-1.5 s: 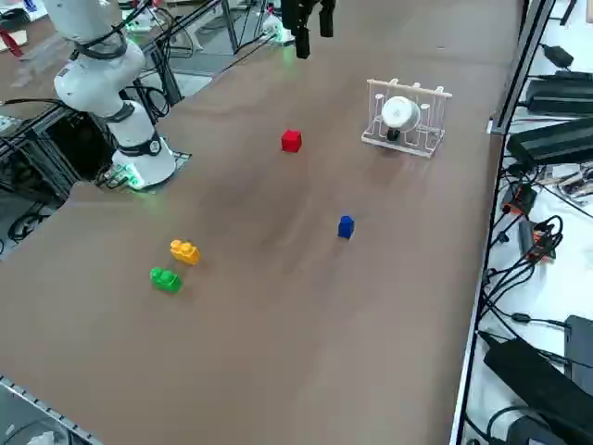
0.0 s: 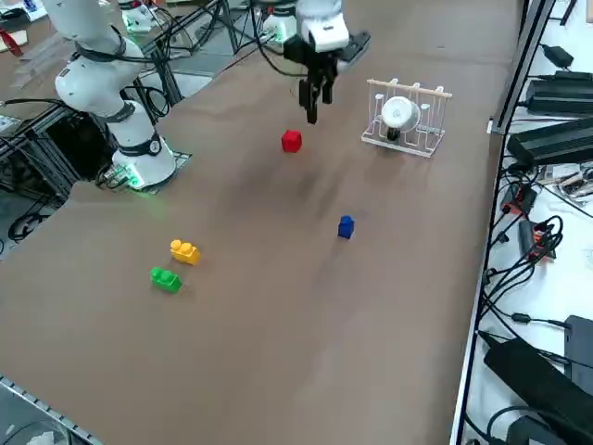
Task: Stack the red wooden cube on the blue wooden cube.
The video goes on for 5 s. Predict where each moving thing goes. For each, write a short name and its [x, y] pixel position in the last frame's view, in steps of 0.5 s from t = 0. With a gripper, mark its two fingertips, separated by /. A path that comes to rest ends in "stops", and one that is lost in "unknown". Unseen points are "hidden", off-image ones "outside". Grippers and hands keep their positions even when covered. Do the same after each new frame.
red wooden cube: [291, 141] [291, 141] [291, 141] [291, 141] [291, 141] [291, 141] [292, 141] [298, 135] [304, 130] [315, 131] [330, 140]
black robot gripper: [312, 122]/[327, 103] [304, 130]/[318, 112] [295, 138]/[309, 121] [288, 144]/[301, 128] [286, 146]/[298, 129] [283, 149]/[295, 133] [282, 151]/[293, 136] [288, 146]/[299, 131] [294, 141]/[305, 125] [305, 143]/[315, 127] [320, 154]/[329, 136]

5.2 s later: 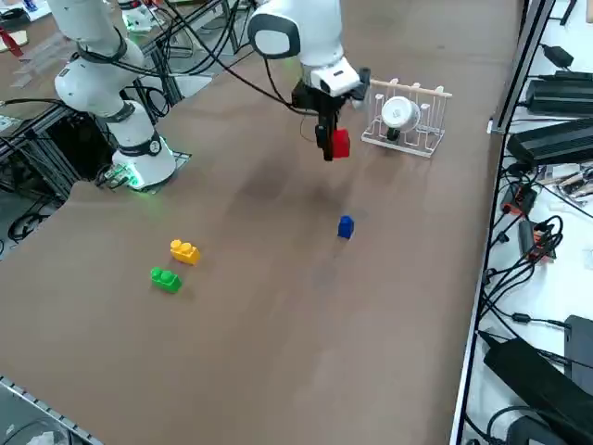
red wooden cube: [338, 144] [339, 170] [341, 187] [343, 194] [345, 201] [347, 205] [347, 209] [347, 212] stops
black robot gripper: [328, 159]/[336, 141] [330, 187]/[337, 168] [331, 204]/[338, 185] [332, 211]/[340, 191] [333, 217]/[342, 198] [334, 222]/[343, 203] [334, 225]/[343, 205] [334, 228]/[344, 208] stops

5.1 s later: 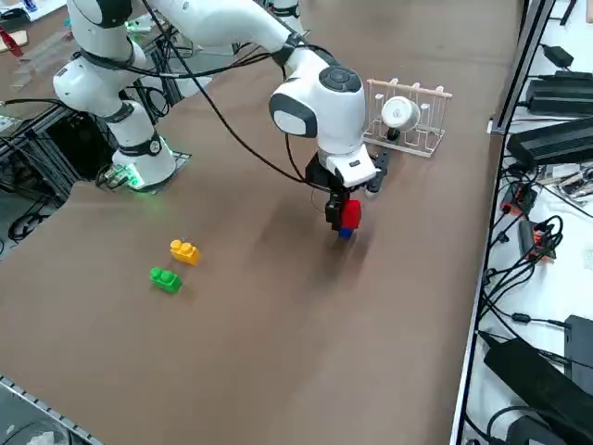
black robot gripper: [336, 230]/[346, 210] [336, 230]/[346, 210] [336, 230]/[346, 210] [336, 230]/[345, 210] [336, 229]/[345, 210] [335, 228]/[345, 209] [335, 228]/[345, 209] [335, 228]/[345, 209] [335, 229]/[345, 208] [333, 230]/[345, 207] [334, 223]/[346, 198]

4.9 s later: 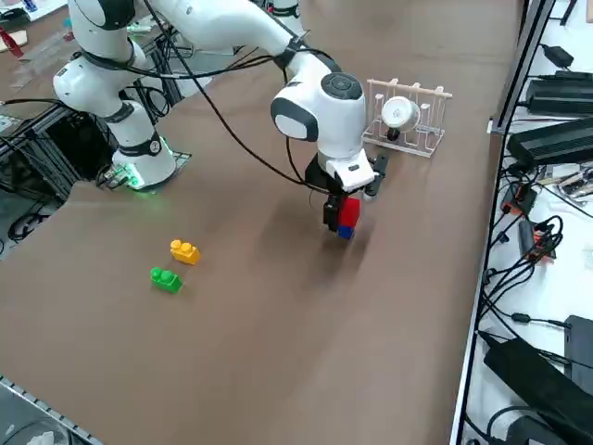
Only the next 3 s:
black robot gripper: [333, 231]/[346, 206] [337, 200]/[348, 173] [341, 168]/[351, 141] [345, 137]/[354, 108] [329, 109]/[342, 83] [313, 81]/[330, 57] [296, 53]/[318, 32]

